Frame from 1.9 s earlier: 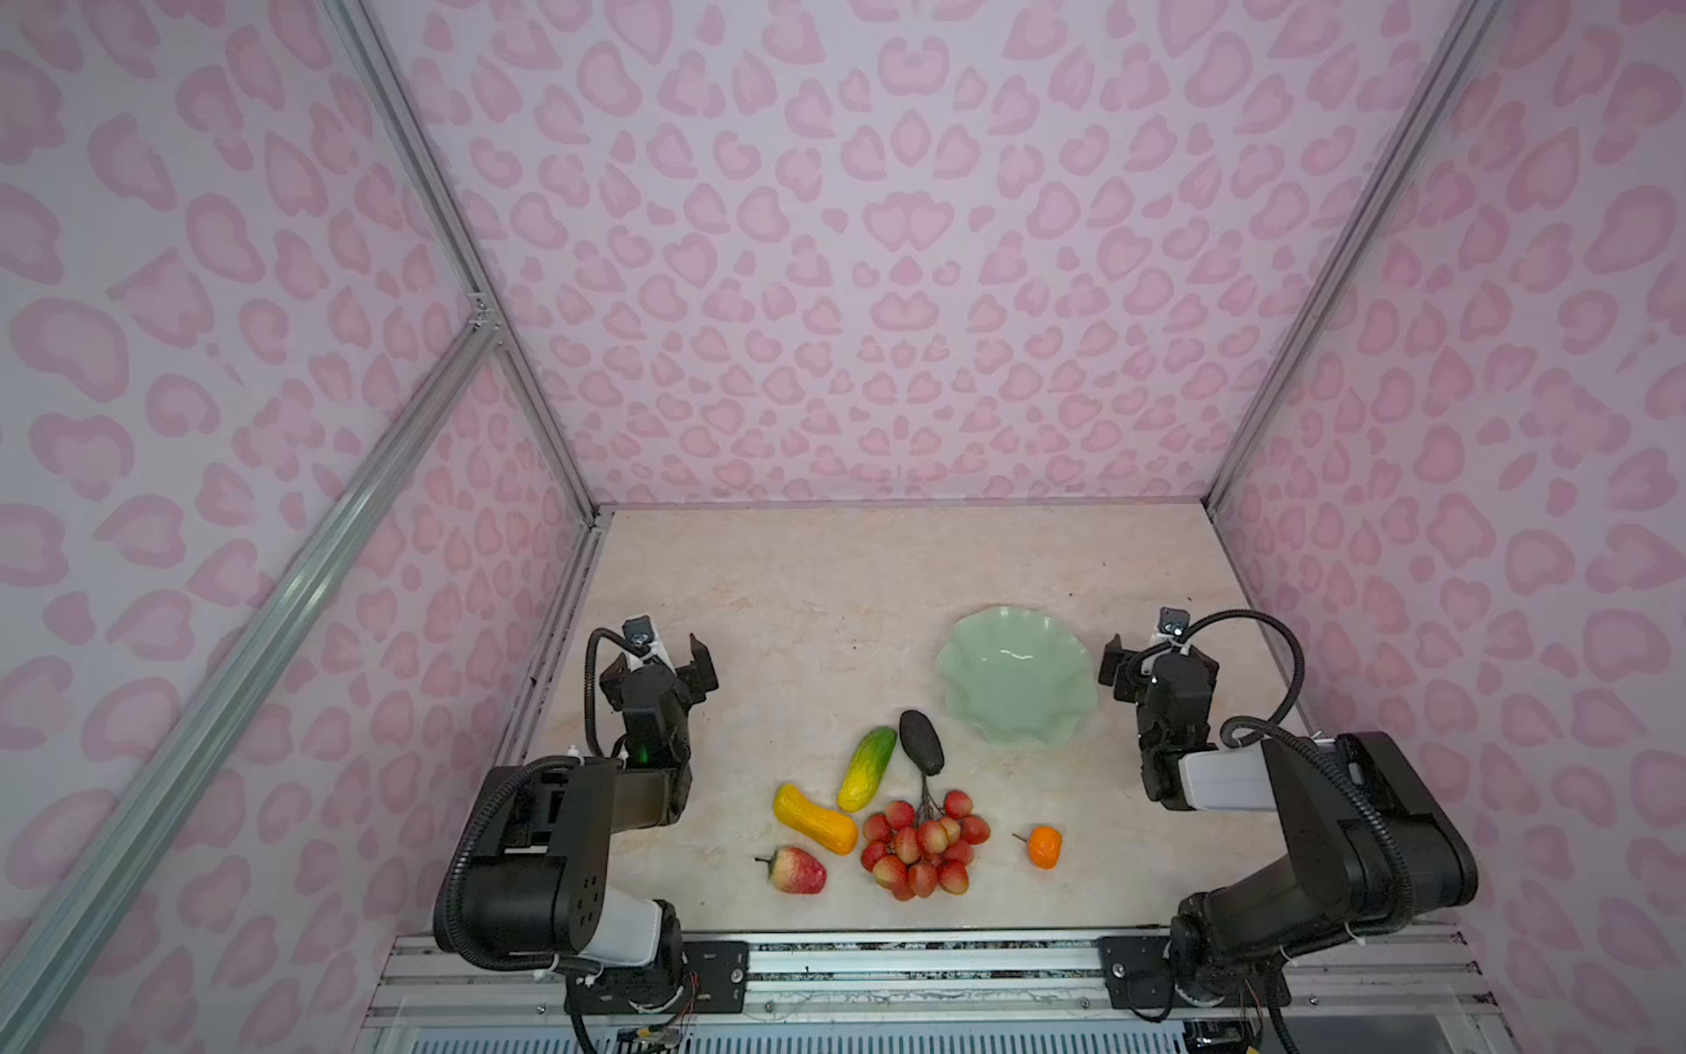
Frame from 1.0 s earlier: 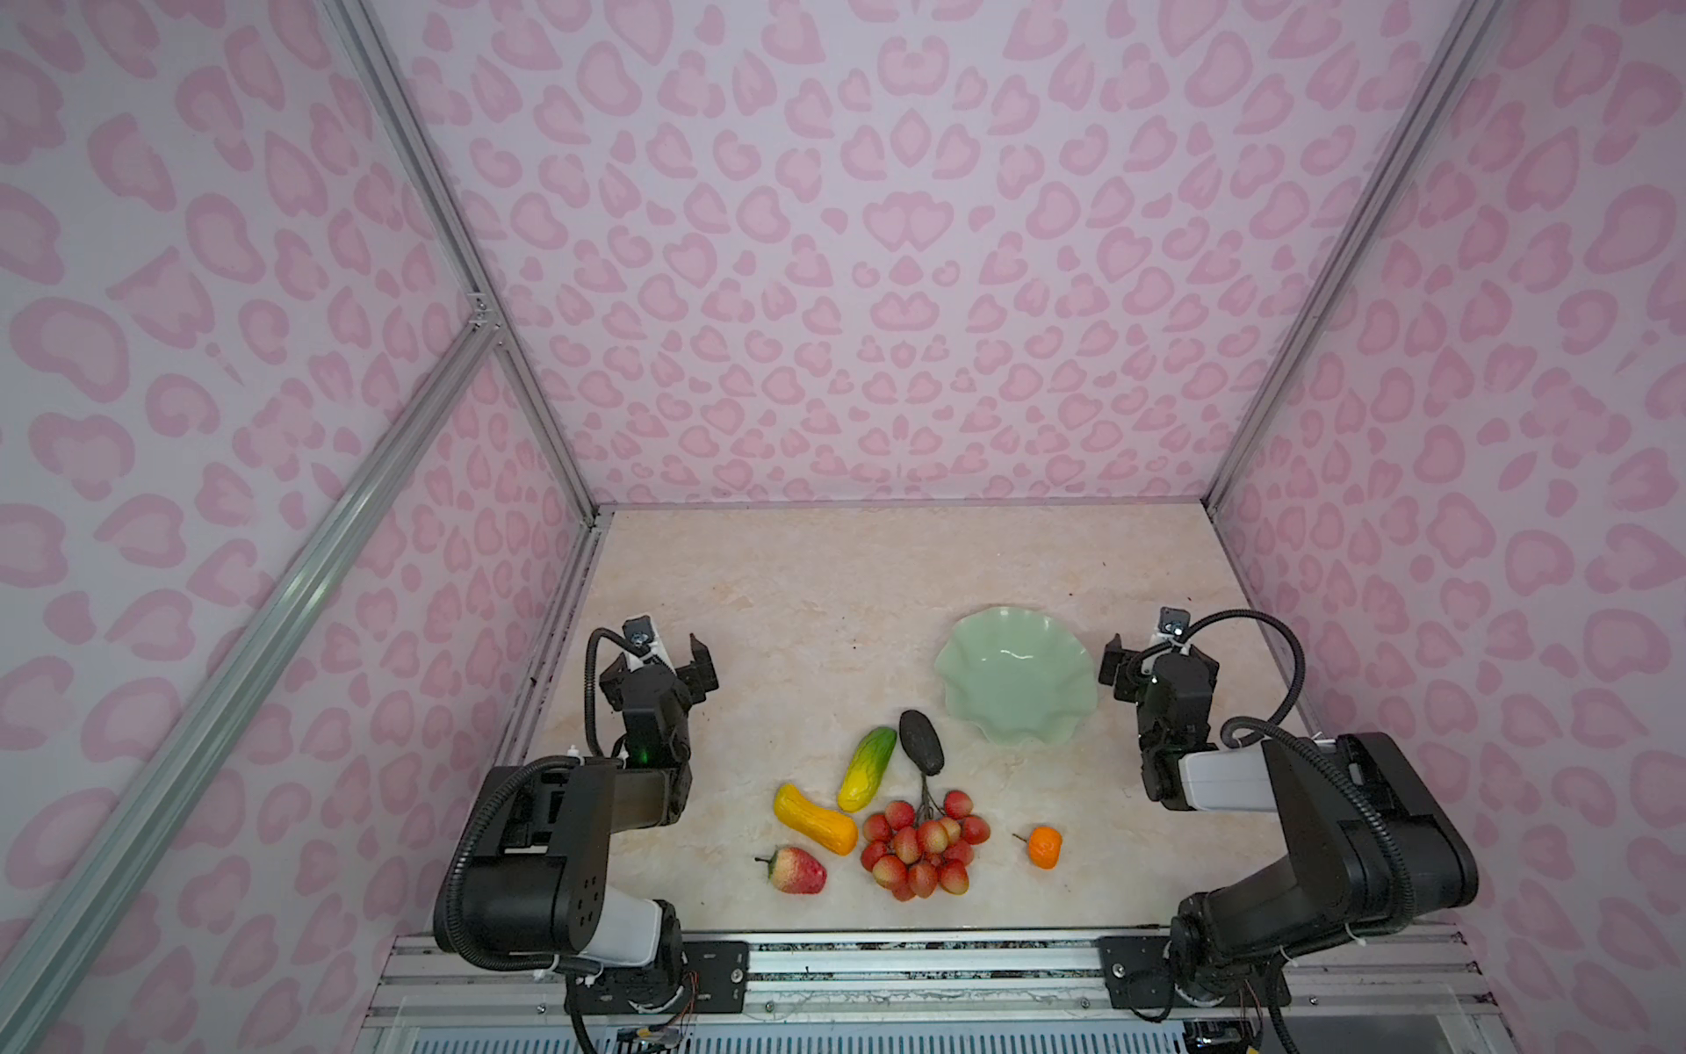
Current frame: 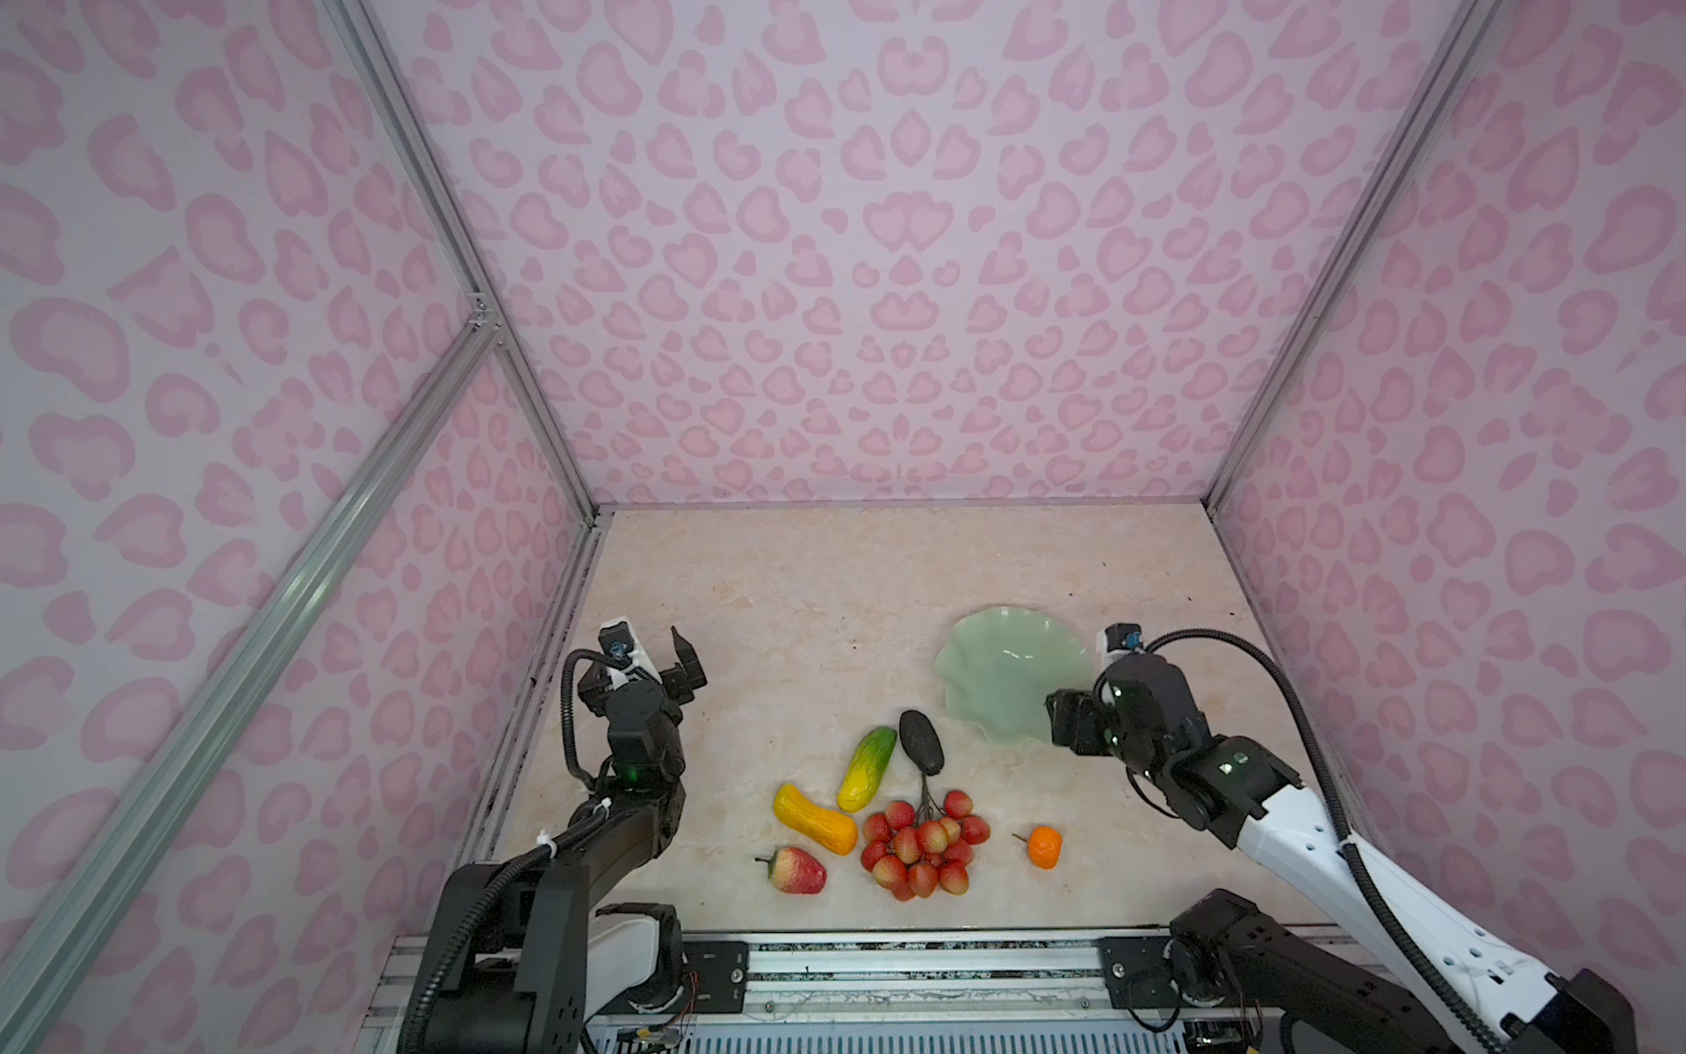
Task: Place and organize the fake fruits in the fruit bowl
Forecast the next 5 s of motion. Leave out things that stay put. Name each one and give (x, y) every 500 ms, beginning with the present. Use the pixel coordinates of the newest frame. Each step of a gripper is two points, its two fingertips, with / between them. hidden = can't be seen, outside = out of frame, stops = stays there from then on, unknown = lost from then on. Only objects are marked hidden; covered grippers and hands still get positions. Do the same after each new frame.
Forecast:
small orange: (1043, 846) (1043, 846) hidden (1041, 788) (1001, 699) (980, 675) stops
robot's left gripper: (603, 654)/(674, 631) (603, 655)/(673, 631) (604, 655)/(674, 631) (604, 653)/(674, 629) (606, 661)/(673, 635) (643, 700)/(698, 671) (716, 784)/(758, 757) (757, 851)/(802, 831) (780, 865)/(822, 851) (786, 858)/(838, 845) (783, 846)/(842, 847)
robot's right gripper: (1051, 698)/(1109, 702) (1033, 812)/(1084, 818) (1023, 832)/(1057, 836) (1024, 771)/(1044, 771) (993, 663)/(1010, 665) (967, 664)/(985, 666) (967, 644)/(1008, 651) (1003, 594)/(1058, 603) (1012, 601)/(1068, 611) stops

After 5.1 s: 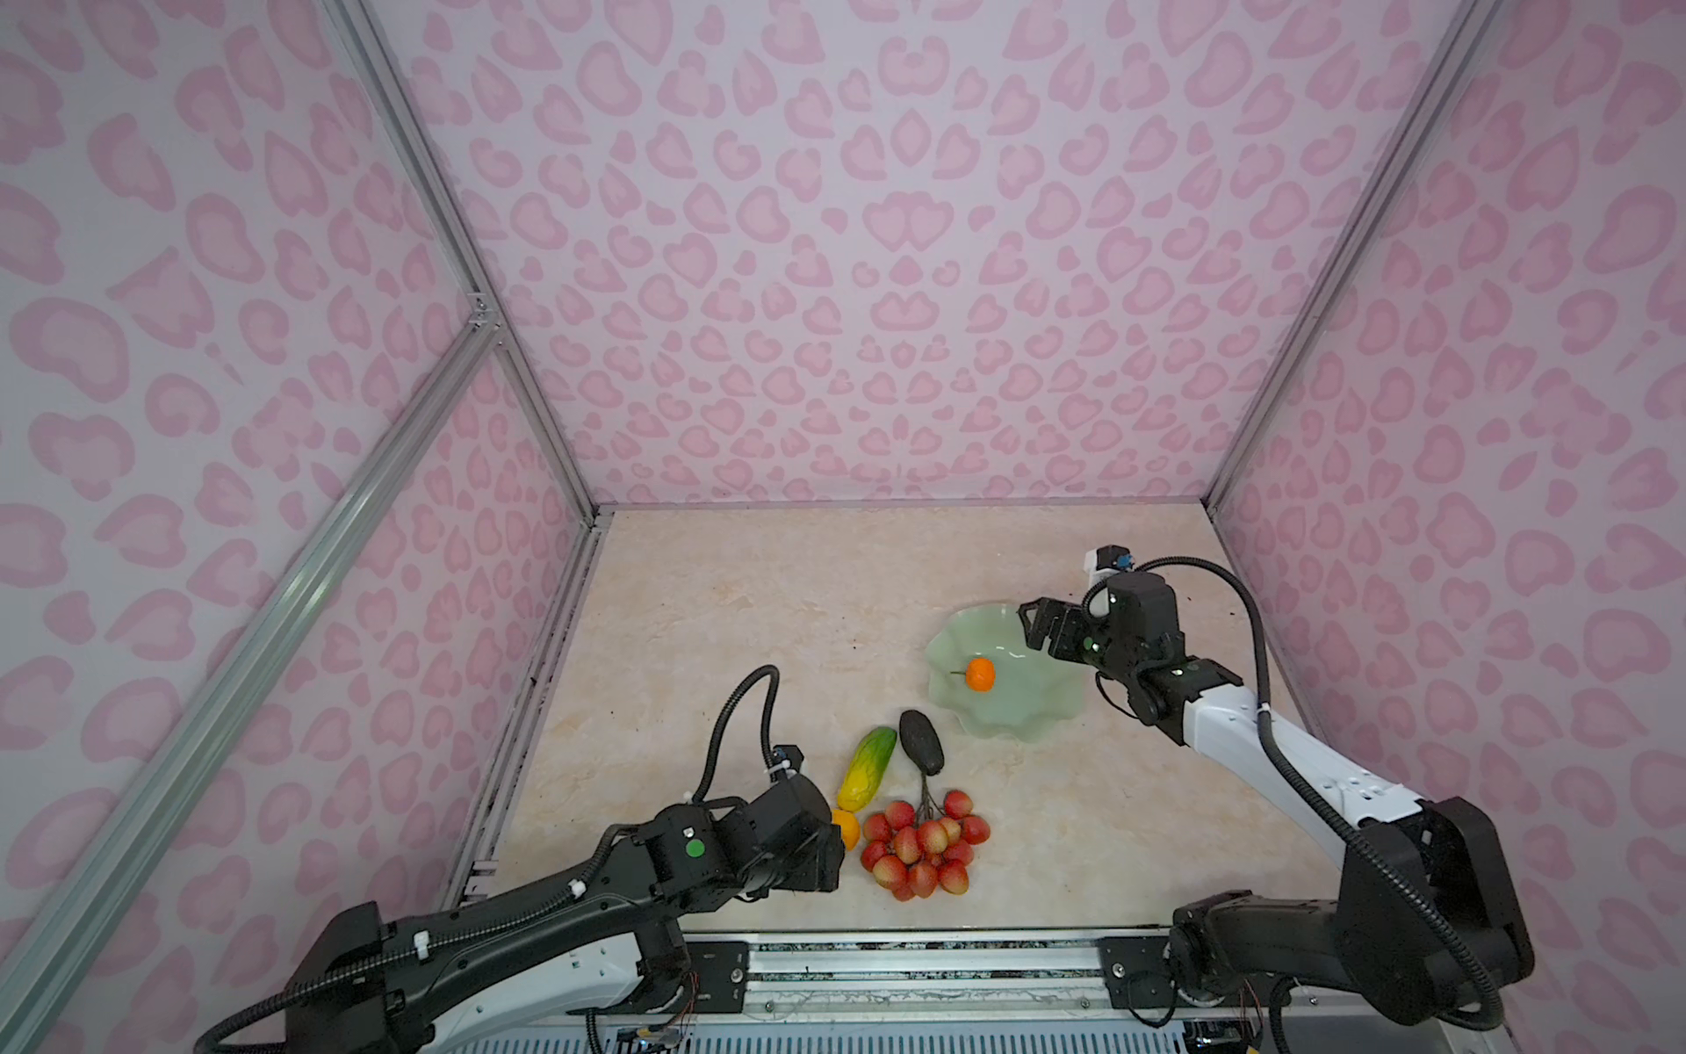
red-yellow apple with stem: hidden hidden (838, 798) (950, 653) (980, 635) hidden (983, 667) stops
long yellow-orange squash: (819, 819) (819, 809) (814, 814) (814, 814) (814, 814) (814, 814) (814, 814) (814, 814) (812, 811) (799, 789) (953, 648)
robot's left gripper: (783, 848)/(842, 852) (793, 858)/(832, 866) (817, 802)/(848, 812) (929, 628)/(957, 640) (959, 645)/(987, 655) (949, 628)/(993, 639) (812, 601)/(875, 606) (670, 704)/(736, 678) (643, 723)/(707, 692) (638, 726)/(701, 694) (690, 714)/(756, 696)
robot's right gripper: (1022, 609)/(1076, 621) (1025, 609)/(1079, 620) (1033, 606)/(1088, 619) (1061, 616)/(1120, 627) (1075, 624)/(1136, 637) (1077, 625)/(1137, 638) (966, 662)/(1017, 644) (823, 778)/(853, 732) (791, 834)/(811, 788) (786, 797)/(793, 784) (931, 631)/(944, 628)

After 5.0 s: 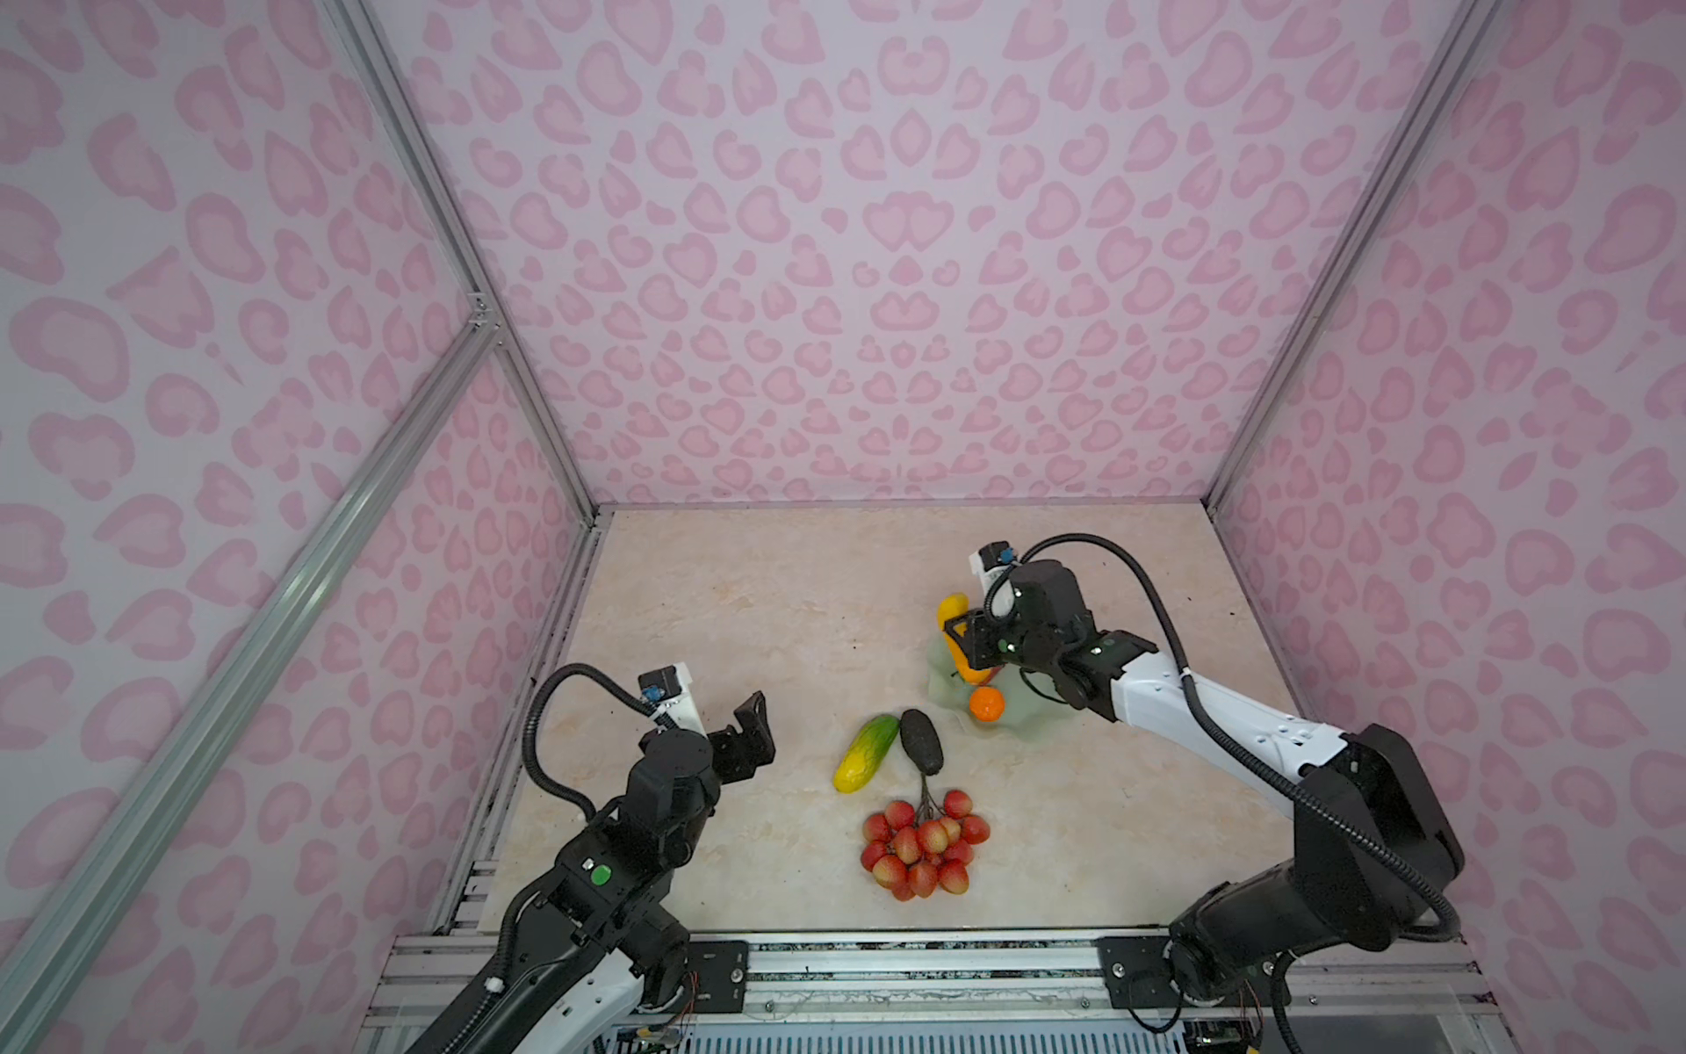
long yellow-orange squash: (964, 638) (1027, 653) (1022, 674) stops
green-yellow papaya: (867, 751) (867, 751) (867, 751) (867, 751) (884, 726) (948, 632) (977, 646) (977, 669) stops
robot's left gripper: (697, 712)/(762, 696) (792, 701)/(845, 706) (842, 720)/(890, 733) (851, 739)/(894, 752) (857, 726)/(885, 734) (941, 631)/(968, 640) (971, 642)/(1000, 649) (953, 603)/(998, 613) (782, 615)/(846, 614) (688, 698)/(750, 676) (676, 711)/(739, 688)
robot's right gripper: (945, 627)/(958, 625) (1015, 639)/(1029, 641) (1004, 651)/(1032, 657) (1020, 612)/(1064, 621) (1048, 610)/(1096, 620) (1062, 615)/(1123, 626) (1082, 629)/(1147, 641) (1066, 636)/(1125, 644) (935, 689)/(983, 674) (892, 729)/(936, 712) (885, 735)/(916, 723)

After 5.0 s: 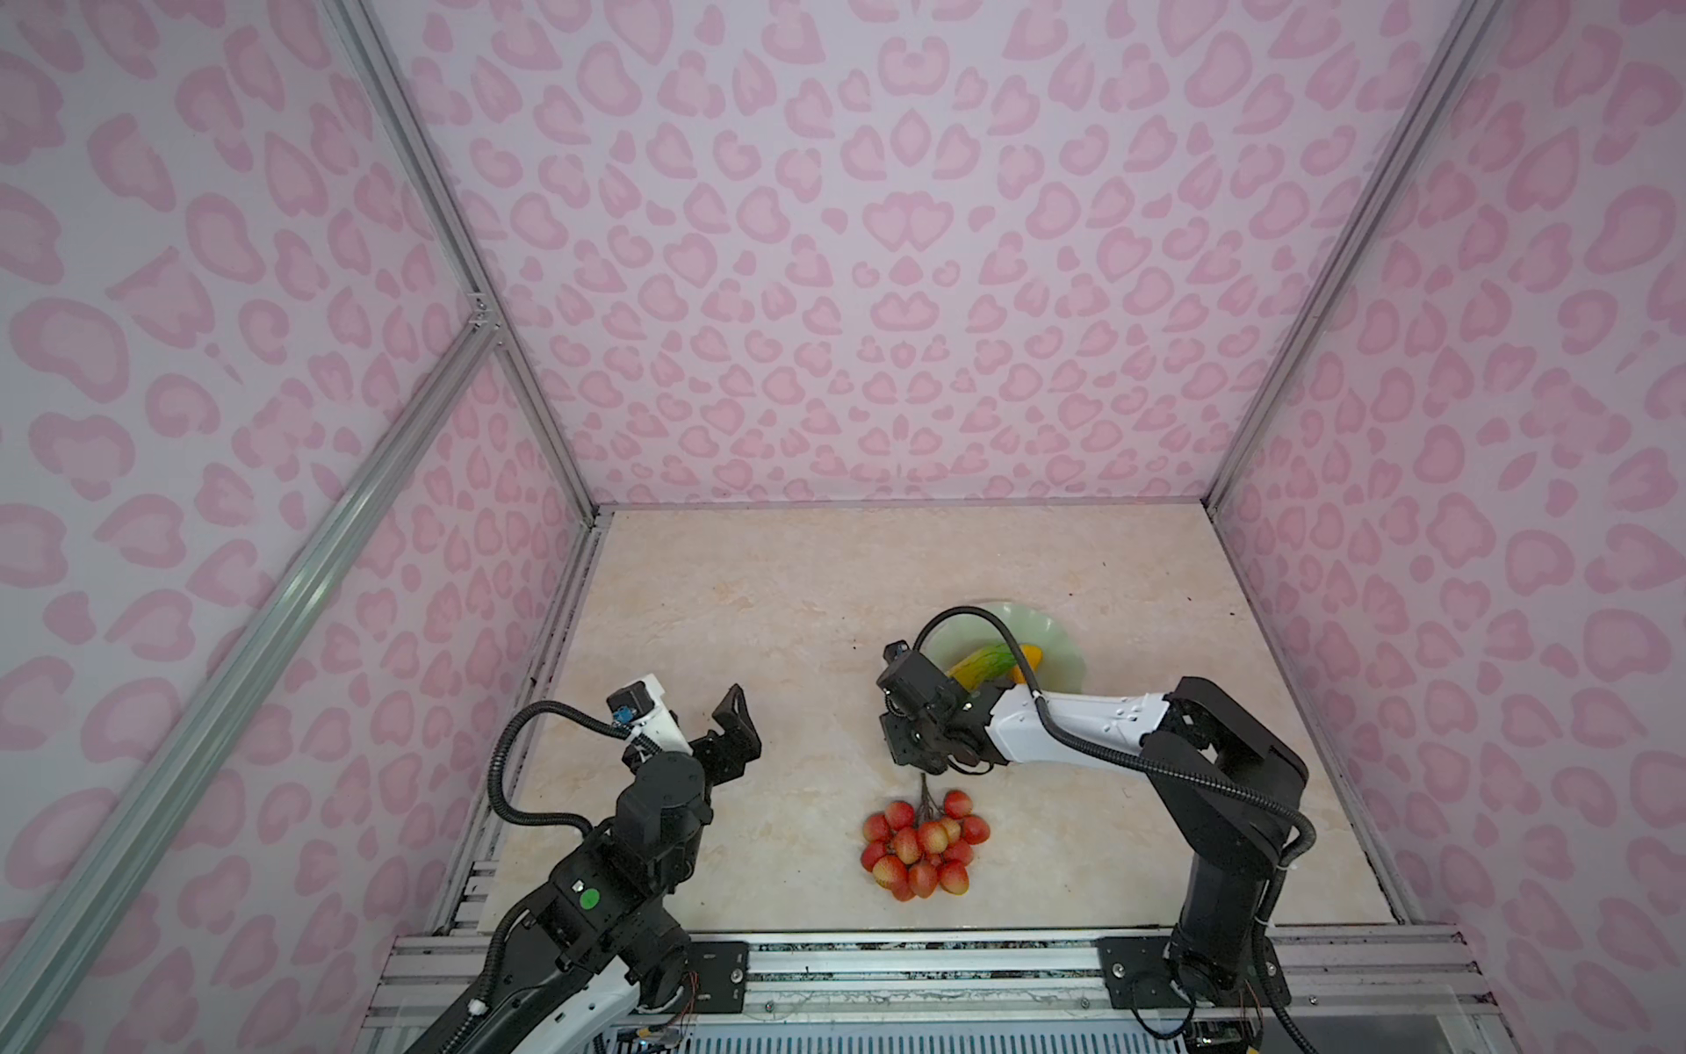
dark avocado: (917, 740) (911, 701) (1048, 651) (1042, 666) (1038, 682) (1038, 682) (1038, 682) hidden (1038, 682) (1038, 682) hidden
bunch of red lychees: (922, 843) (922, 843) (922, 843) (922, 843) (923, 845) (927, 854) (927, 854) (927, 854) (928, 854) (933, 847) (906, 780)
robot's left gripper: (676, 711)/(739, 688) (699, 715)/(761, 695) (791, 709)/(841, 703) (881, 734)/(923, 738) (910, 783)/(946, 790) (934, 793)/(936, 794) (926, 768)/(928, 769) (781, 653)/(832, 651) (701, 670)/(767, 659) (683, 675)/(750, 660) (676, 678)/(744, 661)
robot's right gripper: (885, 735)/(916, 723) (889, 679)/(905, 674) (1032, 622)/(1049, 627) (1025, 629)/(1057, 639) (1040, 605)/(1086, 618) (1053, 612)/(1100, 625) (1048, 622)/(1092, 633) (936, 755)/(976, 743) (914, 781)/(945, 774) (912, 783)/(915, 782) (895, 707)/(897, 706)

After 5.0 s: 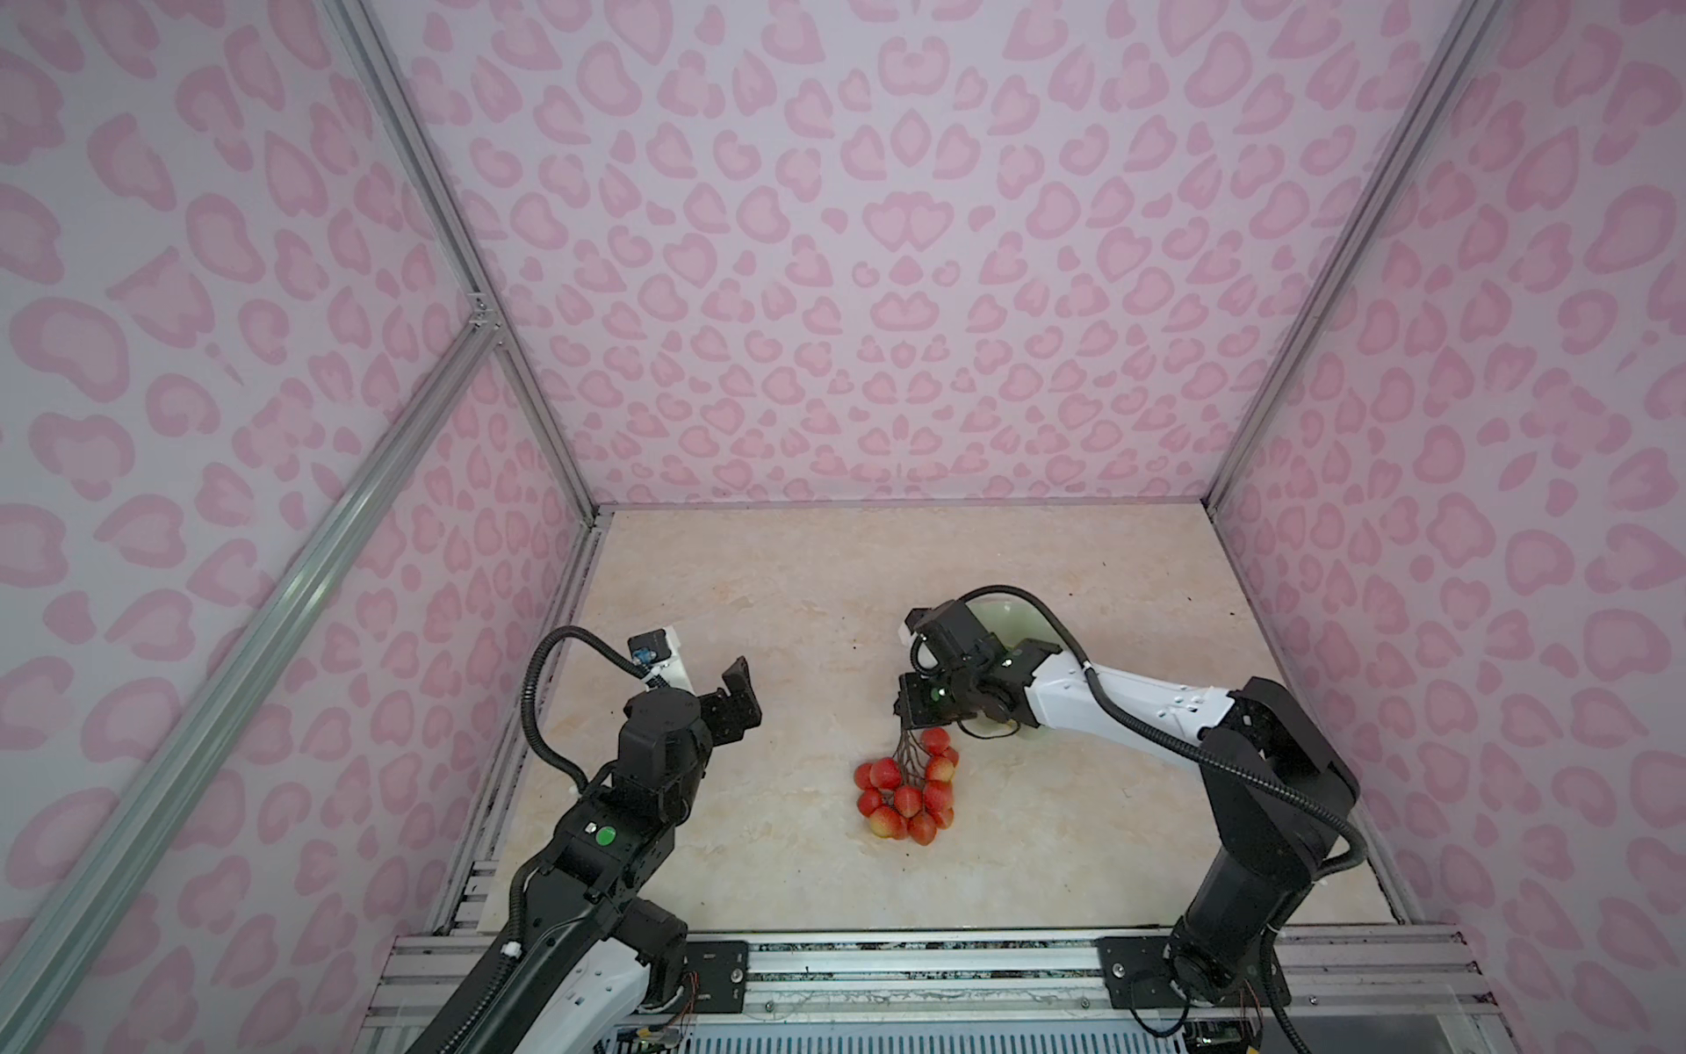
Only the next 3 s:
bunch of red lychees: (906, 785) (904, 706) (980, 667) (1016, 682) (1035, 680) stops
robot's left gripper: (676, 678)/(744, 661) (674, 679)/(742, 661) (672, 678)/(740, 660) (671, 678)/(738, 659) (651, 671)/(724, 653) (622, 673)/(689, 655) (624, 657)/(690, 640)
robot's right gripper: (895, 710)/(897, 710) (929, 649)/(931, 649) (1011, 596)/(1013, 597) (1056, 623)/(1058, 624) (1073, 590)/(1132, 611) (1131, 678)/(1202, 693) (1116, 642)/(1187, 653)

